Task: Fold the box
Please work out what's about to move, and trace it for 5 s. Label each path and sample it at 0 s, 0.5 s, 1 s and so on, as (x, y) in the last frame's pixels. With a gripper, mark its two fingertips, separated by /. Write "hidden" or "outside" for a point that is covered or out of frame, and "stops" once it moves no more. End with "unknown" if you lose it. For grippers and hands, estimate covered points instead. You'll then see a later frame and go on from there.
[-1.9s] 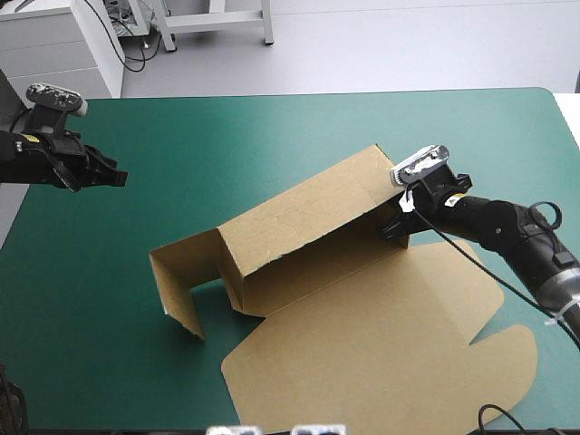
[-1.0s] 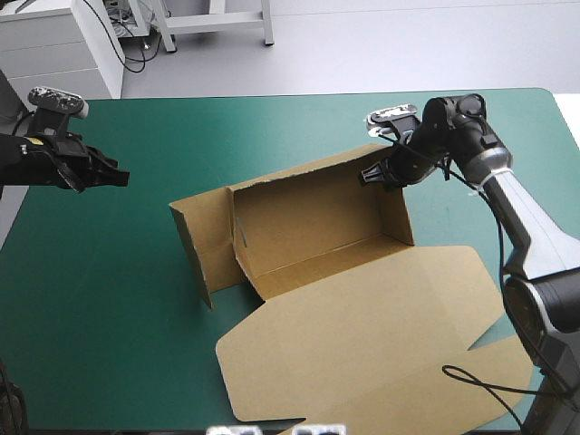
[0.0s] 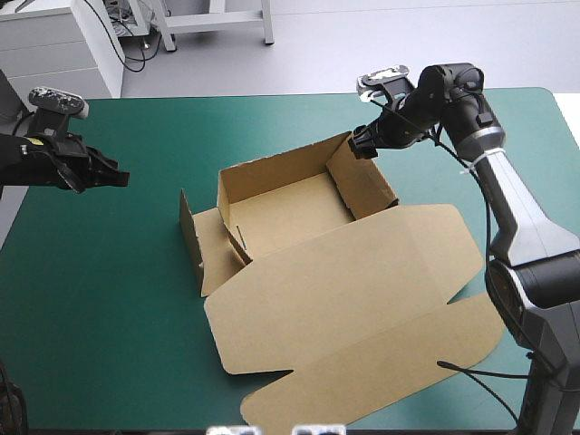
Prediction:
brown cardboard box: (341, 272) (341, 272) (344, 256) (351, 222) (355, 221) (360, 219) (370, 212) (371, 206) (355, 200) (339, 200) (323, 205)
left gripper: (116, 164)/(118, 169) (103, 170)/(106, 174) (92, 174)/(96, 178) (84, 177)/(88, 180) (161, 165)/(162, 169) (228, 152)/(228, 157) (251, 135)/(251, 141) (268, 132)/(268, 138) (264, 128)/(264, 136) (249, 128)/(253, 135) (225, 131)/(235, 134)
right gripper: (360, 158)/(390, 148) (360, 178)/(378, 171) (377, 170)/(388, 166) (412, 129)/(421, 126) (418, 127)/(427, 124) (423, 124)/(432, 122) (427, 121)/(436, 119) (424, 120)/(433, 119) (412, 120)/(421, 119) (399, 121)/(408, 120) (386, 123)/(395, 122)

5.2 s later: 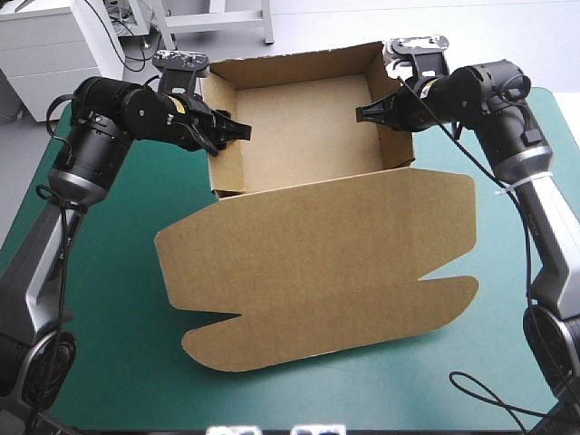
brown cardboard box: (317, 207) (318, 231) (318, 255) (319, 275) (321, 282) (326, 287) (326, 287) (326, 287) (327, 286) (329, 282) (391, 239)
left gripper: (216, 132)/(228, 134) (223, 151)/(234, 153) (229, 170)/(239, 173) (235, 187)/(244, 189) (237, 194)/(248, 197) (223, 187)/(252, 199) (210, 164)/(239, 174) (160, 238)/(186, 250) (115, 309)/(138, 325) (103, 321)/(128, 338) (98, 326)/(124, 343)
right gripper: (381, 123)/(390, 122) (380, 147)/(388, 146) (379, 170)/(386, 169) (378, 190)/(385, 189) (376, 198)/(386, 197) (366, 197)/(401, 190) (368, 182)/(405, 174) (365, 188)/(403, 180) (365, 196)/(399, 189) (373, 196)/(391, 192) (452, 167)/(461, 167)

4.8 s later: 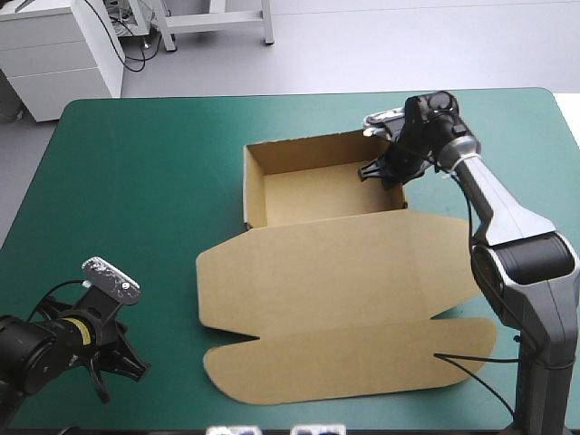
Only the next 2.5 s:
brown cardboard box: (339, 269) (448, 212) (485, 220) stops
left gripper: (98, 326)/(124, 343) (98, 325)/(125, 342) (100, 318)/(128, 335) (100, 318)/(128, 335) (95, 317)/(126, 333) (77, 309)/(118, 319)
right gripper: (386, 188)/(395, 185) (521, 153)/(532, 155) (563, 163)/(578, 172) (570, 123)/(575, 133) (503, 134)/(536, 136) (465, 248)/(494, 229)

